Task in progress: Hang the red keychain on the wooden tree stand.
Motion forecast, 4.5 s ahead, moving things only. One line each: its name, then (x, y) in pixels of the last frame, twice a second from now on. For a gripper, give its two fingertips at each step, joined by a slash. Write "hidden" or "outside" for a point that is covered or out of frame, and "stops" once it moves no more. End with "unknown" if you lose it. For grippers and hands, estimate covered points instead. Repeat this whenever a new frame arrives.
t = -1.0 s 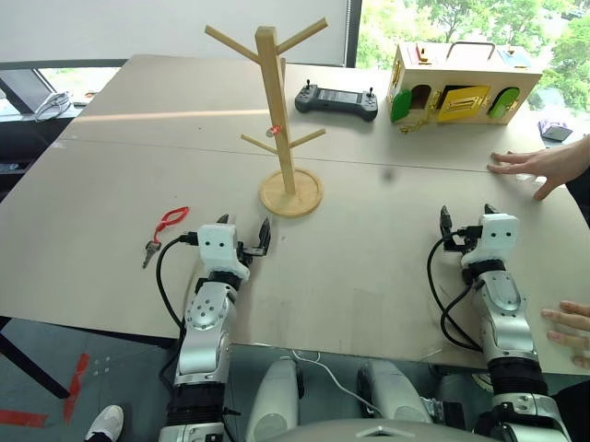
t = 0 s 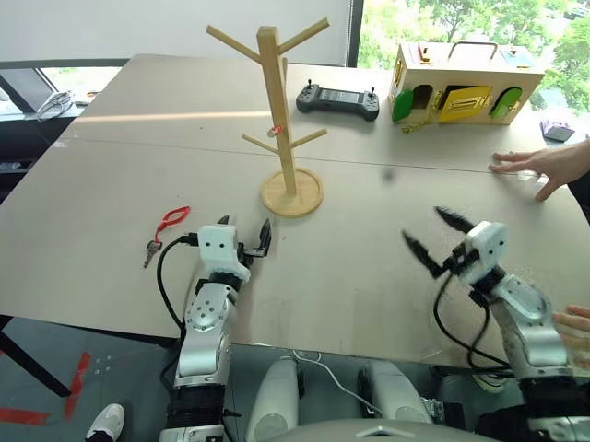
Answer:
red keychain with keys: (164, 234) (164, 234) (164, 234) (164, 234) (164, 234) (163, 233) (162, 232) (211, 210) (245, 171) (261, 157)
left gripper: (228, 215)/(268, 218) (187, 225)/(229, 229) (136, 237)/(180, 242) (139, 229)/(180, 238) (143, 222)/(179, 232) (155, 224)/(173, 229) (165, 225)/(170, 227) (214, 204)/(220, 206) (247, 164)/(254, 166) (263, 150)/(269, 152)
right gripper: (402, 230)/(434, 206) (385, 266)/(402, 227) (377, 279)/(385, 234) (379, 271)/(391, 227) (381, 265)/(395, 223) (381, 264)/(396, 222) (383, 262)/(398, 220) (426, 216)/(441, 168) (455, 188)/(466, 138) (453, 197)/(463, 148)

